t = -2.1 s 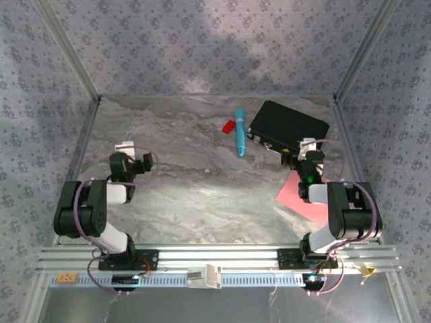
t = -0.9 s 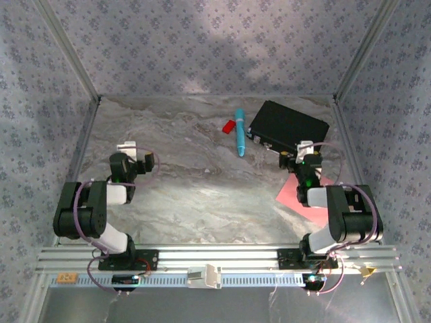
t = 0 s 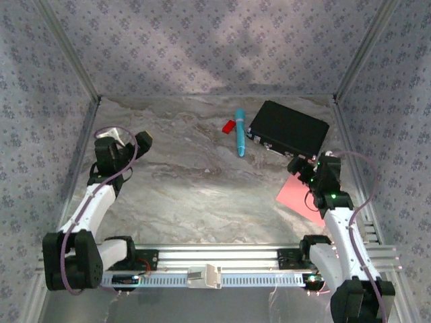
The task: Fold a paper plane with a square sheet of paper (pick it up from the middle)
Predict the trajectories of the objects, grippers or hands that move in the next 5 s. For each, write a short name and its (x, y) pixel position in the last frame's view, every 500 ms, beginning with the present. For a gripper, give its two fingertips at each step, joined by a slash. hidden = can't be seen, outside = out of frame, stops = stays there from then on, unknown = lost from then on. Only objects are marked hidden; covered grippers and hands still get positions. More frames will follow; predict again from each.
pink square sheet of paper: (310, 194) (310, 194) (308, 193) (284, 193) (266, 193) (255, 193) (244, 193) (225, 192) (218, 192) (214, 192) (213, 192)
robot's left gripper: (131, 147)/(147, 135) (189, 172)/(206, 169) (192, 173)/(211, 171) (179, 163)/(200, 162) (172, 175)/(193, 175) (176, 176)/(195, 176) (175, 177)/(195, 177) (176, 181)/(196, 180) (182, 181)/(199, 179) (197, 186)/(214, 187) (199, 188)/(221, 190)
robot's right gripper: (295, 163)/(314, 176) (289, 180)/(306, 195) (284, 181)/(302, 196) (252, 186)/(271, 196) (254, 179)/(273, 190) (262, 183)/(280, 195) (244, 186)/(262, 195) (218, 185)/(236, 195) (214, 182)/(231, 192) (247, 175)/(265, 187) (250, 180)/(268, 192)

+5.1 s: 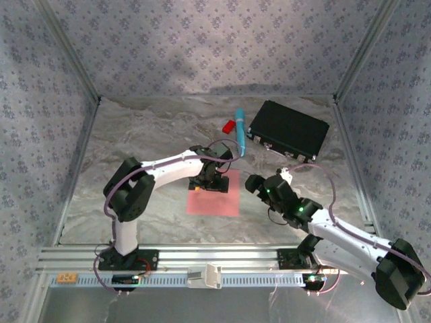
pink square sheet of paper: (213, 192) (213, 192) (213, 192) (213, 192) (213, 192) (216, 187) (219, 182) (223, 178) (226, 181) (229, 183) (225, 186)
robot's left gripper: (199, 189)/(221, 191) (200, 189)/(223, 191) (201, 190)/(224, 191) (201, 190)/(224, 191) (201, 190)/(223, 192) (202, 190)/(220, 192) (208, 183)/(217, 183) (220, 177)/(226, 175) (224, 182)/(230, 178) (222, 183)/(227, 178) (217, 187)/(223, 182)
robot's right gripper: (251, 180)/(268, 192) (251, 182)/(268, 194) (250, 183)/(267, 195) (250, 184)/(267, 195) (251, 183)/(267, 194) (253, 184)/(270, 195) (260, 178)/(278, 189) (266, 174)/(281, 185) (256, 176)/(270, 186) (253, 179)/(267, 189) (248, 183)/(262, 193)

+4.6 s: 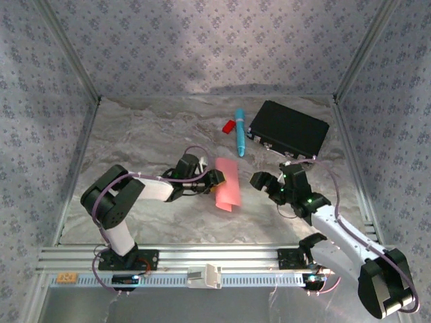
pink square sheet of paper: (228, 184) (224, 186) (226, 187) (220, 188) (217, 189) stops
robot's left gripper: (221, 184)/(226, 180) (216, 188)/(222, 183) (214, 189)/(223, 184) (204, 189)/(215, 186) (201, 190)/(211, 187) stops
robot's right gripper: (252, 180)/(265, 190) (247, 183)/(262, 193) (247, 184)/(262, 193) (245, 185)/(260, 194) (242, 185)/(257, 194) stops

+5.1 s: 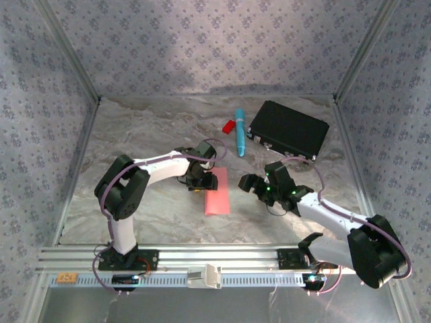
pink square sheet of paper: (217, 191) (217, 191) (217, 191) (217, 191) (218, 191) (224, 192) stops
robot's left gripper: (200, 190)/(212, 189) (200, 190)/(212, 190) (200, 190)/(213, 190) (200, 191)/(213, 190) (201, 190)/(213, 190) (208, 179)/(217, 179) (223, 179)/(223, 179) (224, 182)/(224, 182) (223, 187)/(223, 187) (219, 191)/(219, 191) (220, 181)/(220, 181)
robot's right gripper: (241, 184)/(257, 194) (240, 186)/(243, 188) (228, 184)/(228, 184) (221, 185)/(221, 185) (222, 188)/(222, 188) (232, 190)/(232, 190) stops

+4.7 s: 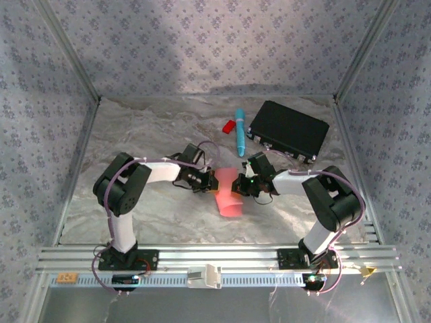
robot's left gripper: (218, 190)/(218, 190) (219, 184)/(219, 184) (219, 181)/(219, 181) (216, 177)/(216, 177) (211, 169)/(211, 169) (216, 163)/(216, 163) (216, 173)/(216, 173) (211, 161)/(211, 161) (218, 186)/(218, 186) (223, 188)/(223, 188) (219, 198)/(219, 198)

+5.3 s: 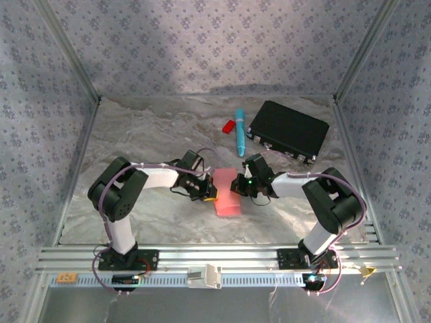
robot's left gripper: (217, 198)/(217, 198) (222, 196)/(222, 196) (217, 204)/(217, 204) (220, 201)/(220, 201) (218, 210)/(218, 210) (218, 213)/(218, 213) (222, 206)/(222, 206) (217, 213)/(217, 213) (214, 219)/(214, 219) (220, 194)/(220, 194) (219, 202)/(219, 202)

